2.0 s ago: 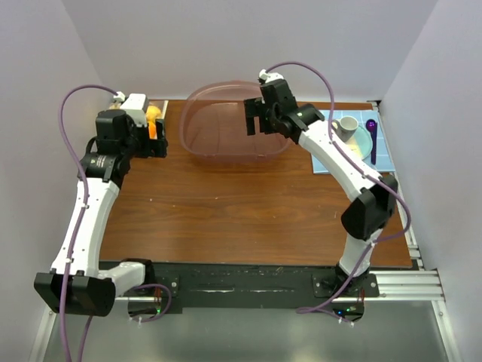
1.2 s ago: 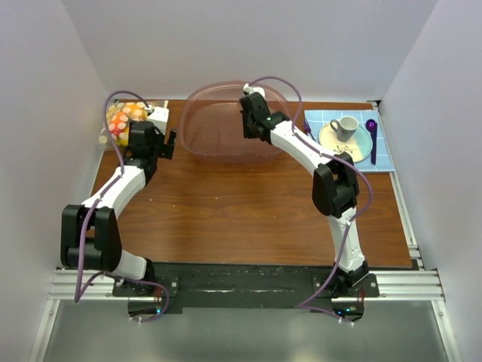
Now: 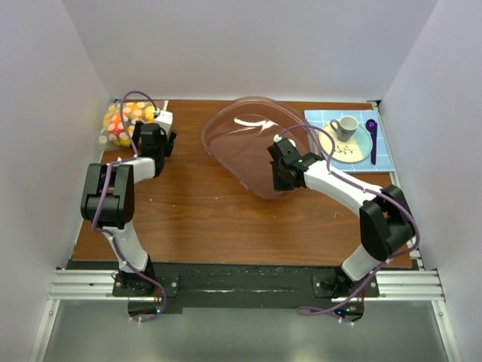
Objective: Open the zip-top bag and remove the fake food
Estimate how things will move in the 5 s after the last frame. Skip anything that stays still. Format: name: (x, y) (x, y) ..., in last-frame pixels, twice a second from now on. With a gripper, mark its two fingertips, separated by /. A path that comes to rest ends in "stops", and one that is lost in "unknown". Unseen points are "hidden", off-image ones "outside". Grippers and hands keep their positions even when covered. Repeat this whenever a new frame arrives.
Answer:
translucent pink plastic tub: (260, 148) (260, 148) (260, 148) (260, 148) (262, 155) (266, 173) (268, 181) stops
polka-dot zip-top bag: (133, 124) (133, 124) (133, 124) (133, 124) (137, 126) (151, 131) (165, 152) (168, 176) (179, 198) (182, 199) (188, 200)
yellow-orange toy mango: hidden hidden (148, 130) (148, 129) (149, 129) (156, 132) (161, 148) (164, 171) (174, 191) (175, 193) (183, 193)
yellow-orange toy lemon: (127, 140) (127, 140) (127, 140) (127, 140) (126, 140) hidden (151, 168) (150, 187) (158, 201) (162, 203) (171, 211)
toy carrot with green leaves: hidden hidden hidden hidden hidden (163, 142) (170, 159) (174, 183) (181, 209) (185, 210) (193, 210)
pale yellow toy apple: (152, 114) (152, 114) (152, 114) (153, 113) (157, 114) (168, 121) (181, 143) (189, 170) (199, 205) (202, 207) (209, 200)
robot's left gripper: (138, 137)/(161, 143) (138, 135)/(159, 141) (144, 134)/(155, 139) (142, 133)/(154, 139) (146, 139)/(146, 139) (136, 128)/(136, 128) (143, 144)/(143, 144) (150, 162)/(150, 162) (161, 176)/(161, 176) (165, 181)/(165, 181) (159, 164)/(174, 190)
robot's right gripper: (279, 188)/(279, 188) (295, 199)/(295, 199) (281, 177)/(281, 177) (258, 166)/(258, 166) (256, 184)/(256, 184) (266, 221)/(266, 221) (277, 205)/(279, 205) (222, 165)/(246, 153) (191, 194)/(202, 170) (182, 199)/(191, 180) (189, 184)/(189, 184)

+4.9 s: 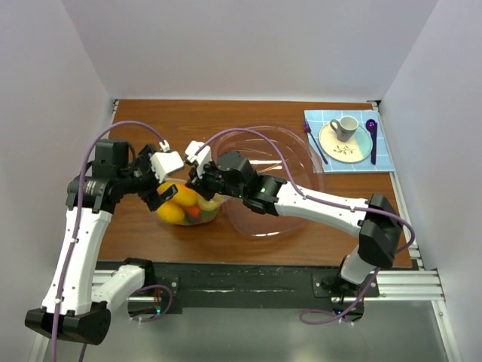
polka-dot zip-top bag: (188, 201) (194, 193) (194, 180) (193, 177) (193, 177) (198, 183) (200, 186) (201, 187) (197, 188) stops
yellow-orange toy mango: (182, 195) (189, 185) (191, 170) (190, 167) (189, 167) (192, 173) (194, 176) (196, 177) (194, 179) stops
yellow-orange toy lemon: (170, 212) (177, 201) (177, 186) (176, 182) (177, 181) (179, 189) (181, 192) (181, 192) (175, 185) stops
toy carrot with green leaves: (193, 210) (198, 205) (197, 193) (195, 189) (194, 189) (199, 195) (200, 198) (201, 199) (196, 199) stops
pale yellow toy apple: (209, 201) (214, 198) (215, 187) (212, 184) (212, 183) (218, 189) (219, 192) (220, 194) (215, 199) stops
robot's left gripper: (159, 169)/(173, 194) (136, 130)/(163, 150) (119, 150)/(138, 166) (142, 170)/(156, 190) (144, 164)/(156, 182) (164, 157)/(170, 177) (173, 159)/(177, 176) (176, 163)/(176, 163) stops
robot's right gripper: (187, 184)/(187, 184) (200, 178)/(200, 178) (201, 164)/(201, 164) (197, 159)/(197, 159) (198, 160)/(198, 160) (204, 166)/(204, 166) (206, 169)/(206, 169) (207, 169)/(207, 169) (178, 157)/(190, 143) (171, 163)/(175, 157) (169, 160)/(172, 156)

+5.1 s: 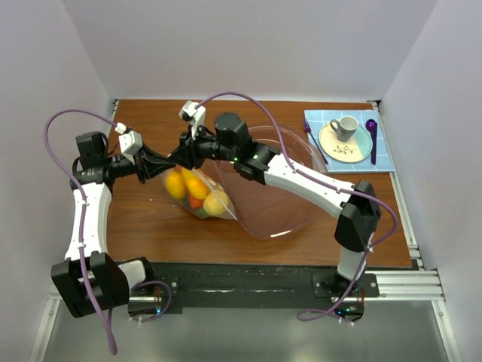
polka-dot zip-top bag: (197, 191) (197, 192) (200, 191) (201, 192) (201, 193) (197, 193) (192, 191) (189, 186) (173, 173) (172, 178) (177, 187)
yellow-orange toy mango: (194, 183) (194, 184) (198, 183) (199, 184) (198, 185) (194, 185) (189, 182) (187, 179) (172, 167) (170, 171) (174, 181)
yellow-orange toy lemon: (175, 185) (175, 185) (178, 183) (178, 185) (177, 189) (174, 192) (170, 191) (168, 186) (153, 176) (151, 182) (155, 193)
toy carrot with green leaves: (195, 201) (195, 202) (196, 199) (197, 201) (199, 203) (198, 204) (196, 201) (193, 197) (177, 187) (177, 190) (182, 198)
pale yellow toy apple: (215, 203) (215, 203) (217, 202) (219, 204) (221, 204) (221, 201) (218, 196) (215, 193) (199, 185) (199, 185) (204, 191)
robot's left gripper: (175, 161)/(175, 163) (175, 162)/(176, 164) (175, 160)/(175, 161) (173, 157)/(178, 174) (173, 152)/(178, 168) (179, 159)/(181, 167) (179, 160)/(179, 160) (181, 159)/(181, 159) (157, 139)/(157, 139) (156, 150)/(156, 150) (162, 166)/(162, 166)
robot's right gripper: (168, 159)/(171, 155) (169, 160)/(170, 158) (184, 170)/(185, 168) (184, 167)/(185, 166) (178, 162)/(179, 161) (172, 161)/(173, 159) (173, 159)/(174, 158) (187, 164)/(188, 163) (213, 183)/(213, 181) (218, 195)/(224, 188) (210, 167)/(216, 163)

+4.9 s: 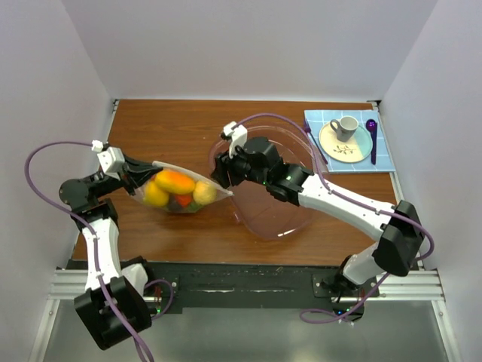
polka-dot zip-top bag: (178, 189) (174, 183) (171, 181) (168, 184) (168, 186) (169, 191) (172, 198) (172, 207) stops
yellow-orange toy mango: (175, 182) (171, 177) (170, 177) (173, 181) (175, 185) (180, 191) (187, 201) (188, 214) (188, 219) stops
yellow-orange toy lemon: (156, 193) (153, 190) (154, 193) (157, 199) (160, 203) (164, 207) (171, 214) (174, 223) (174, 226) stops
pale yellow toy apple: (205, 192) (201, 187) (197, 177) (195, 171) (195, 170) hidden hidden (185, 201) stops
robot's left gripper: (161, 165)/(161, 165) (163, 169)/(163, 169) (151, 151)/(151, 152) (164, 179)/(165, 181) (167, 184)/(167, 186) (166, 184)/(168, 187) (133, 147)/(148, 164) (148, 174)/(154, 178) (139, 100)/(144, 107) (138, 89)/(164, 100) (133, 170)/(155, 177)
robot's right gripper: (212, 175)/(222, 167) (203, 168)/(205, 167) (203, 166)/(205, 164) (193, 181)/(195, 180) (191, 178)/(193, 177) (182, 176)/(186, 173) (175, 201)/(194, 187) (186, 230)/(205, 215) (183, 234)/(202, 219) stops

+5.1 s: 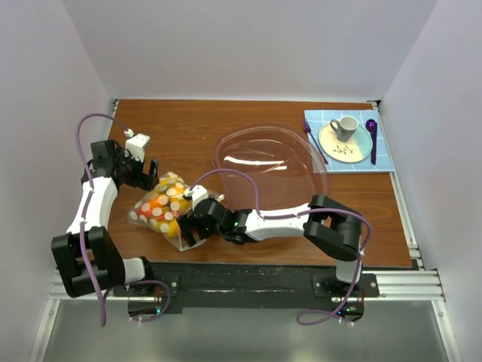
yellow-orange toy mango: (188, 219) (187, 223) (186, 225) (192, 226) hidden hidden (260, 189) stops
yellow-orange toy lemon: (172, 227) hidden hidden hidden (198, 217) (197, 217) (195, 217) (193, 218) (193, 219) hidden hidden
pale yellow toy apple: (185, 199) (202, 199) (201, 197) (200, 194) (198, 196) (195, 196) (193, 195) hidden hidden hidden (192, 195)
robot's left gripper: (136, 173)/(158, 181) (148, 186)/(167, 196) (159, 188)/(160, 189) (156, 189)/(157, 189) (151, 187)/(152, 187) stops
robot's right gripper: (183, 236)/(203, 220) (180, 235)/(200, 218) (180, 238)/(197, 220) (188, 233)/(202, 218) (211, 192)/(230, 182) (241, 173)/(268, 167) (187, 212)/(210, 195) (189, 220)/(210, 204) (182, 221)/(203, 206) (189, 215)/(203, 205) (245, 161)/(263, 159)

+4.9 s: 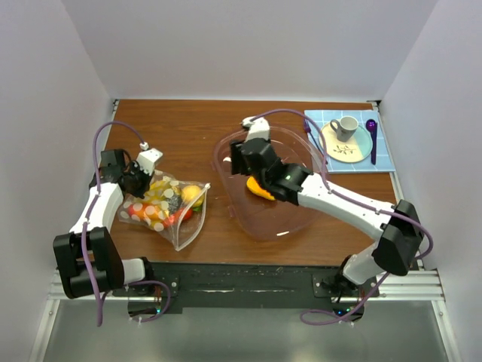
toy carrot with green leaves: (179, 216) (179, 216) (179, 216) hidden hidden hidden (191, 209) (245, 185) (267, 179) stops
pale yellow toy apple: (192, 195) (192, 195) (192, 196) (193, 197) hidden hidden (178, 220) stops
robot's right gripper: (232, 159)/(250, 155) (245, 171)/(271, 165) (189, 225)/(207, 207) (174, 228)/(189, 208) (162, 230)/(175, 211) (176, 230)/(180, 224) (190, 217)/(197, 210) (246, 174)/(256, 171) (257, 177)/(283, 170) (201, 210)/(223, 193) (187, 229)/(205, 210)

